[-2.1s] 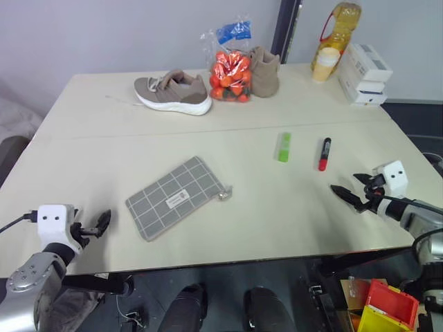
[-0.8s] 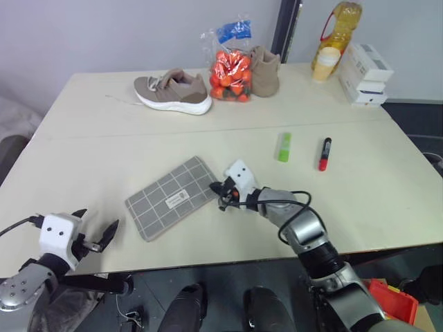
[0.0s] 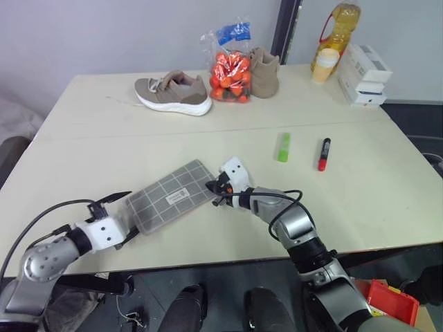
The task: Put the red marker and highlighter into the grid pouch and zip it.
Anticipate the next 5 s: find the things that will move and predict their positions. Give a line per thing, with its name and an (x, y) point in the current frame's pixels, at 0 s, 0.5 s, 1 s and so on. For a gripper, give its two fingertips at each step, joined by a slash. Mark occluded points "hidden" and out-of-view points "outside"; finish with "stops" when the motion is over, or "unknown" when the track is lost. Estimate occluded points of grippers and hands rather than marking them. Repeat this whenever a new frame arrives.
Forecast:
gray grid pouch: (172, 197) (172, 193) (183, 180) (202, 165) (208, 166) (211, 163) (220, 158) (213, 154) (208, 152) (208, 152) (210, 155)
green highlighter: (284, 147) (284, 147) (284, 147) hidden (284, 147) (284, 147) (284, 147) (284, 147) (283, 146) (276, 141) (264, 141)
left gripper: (132, 192)/(145, 225) (165, 204)/(160, 212) (170, 189)/(170, 195) (184, 175)/(186, 180) (192, 177)/(194, 182) (195, 175)/(198, 181) (204, 169)/(206, 175) (198, 165)/(200, 170) (194, 162)/(196, 167) (193, 163)/(196, 168) (193, 166)/(195, 171)
right gripper: (205, 185)/(208, 181) (204, 183)/(207, 181) (223, 167)/(230, 160) (237, 164)/(253, 152) (237, 160)/(240, 157) (221, 168)/(224, 165) (194, 183)/(197, 180) (242, 162)/(252, 158) (277, 149)/(290, 146) (274, 151)/(283, 147) (267, 154)/(275, 145)

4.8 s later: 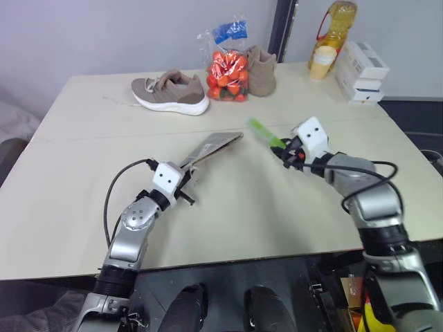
gray grid pouch: (207, 151) (214, 160) (220, 169) (225, 176) (230, 168) (233, 159) (230, 154) (227, 153) (226, 153) (228, 156) (238, 165)
green highlighter: (267, 134) (259, 152) (252, 170) (243, 186) (239, 171) (239, 157) (236, 152) (233, 152) (232, 151) (236, 154) (249, 161)
black marker with red cap: hidden hidden hidden (325, 154) hidden (325, 154) (314, 156) (288, 160) (265, 165) (255, 169) (248, 170)
left gripper: (190, 163)/(193, 168) (198, 170)/(199, 176) (205, 177)/(204, 184) (211, 185)/(209, 192) (210, 177)/(211, 184) (210, 170)/(212, 176) (208, 166)/(211, 172) (205, 165)/(207, 171) (204, 164)/(206, 170) (206, 166)/(208, 173) (222, 174)/(221, 181)
right gripper: (270, 147)/(279, 140) (264, 163)/(270, 154) (257, 179)/(262, 168) (250, 194)/(253, 181) (270, 177)/(284, 156) (301, 163)/(319, 153) (309, 163)/(320, 161) (290, 168)/(298, 163) (274, 174)/(279, 165) (265, 176)/(269, 168) (259, 178)/(263, 163)

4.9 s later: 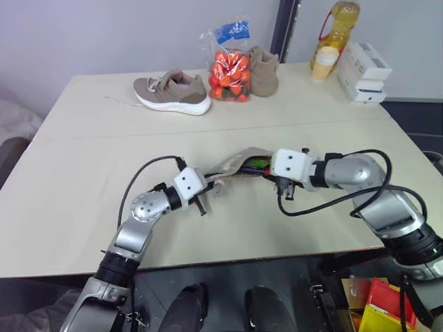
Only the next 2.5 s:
gray grid pouch: (238, 165) (237, 162) (240, 150) (246, 145) (252, 146) (248, 143)
green highlighter: (250, 162) (246, 156) (253, 141) (262, 133) (268, 135) (262, 131)
black marker with red cap: (251, 171) (239, 165) (243, 148) (251, 139) (258, 141) (252, 136)
left gripper: (222, 173)/(221, 180) (221, 176)/(221, 183) (222, 161)/(225, 166) (227, 153)/(231, 156) (233, 155)/(237, 159) (228, 154)/(233, 158)
right gripper: (262, 176)/(264, 167) (250, 183)/(259, 147) (251, 178)/(265, 149) (242, 177)/(261, 154) (230, 174)/(244, 161) (242, 164)/(246, 161)

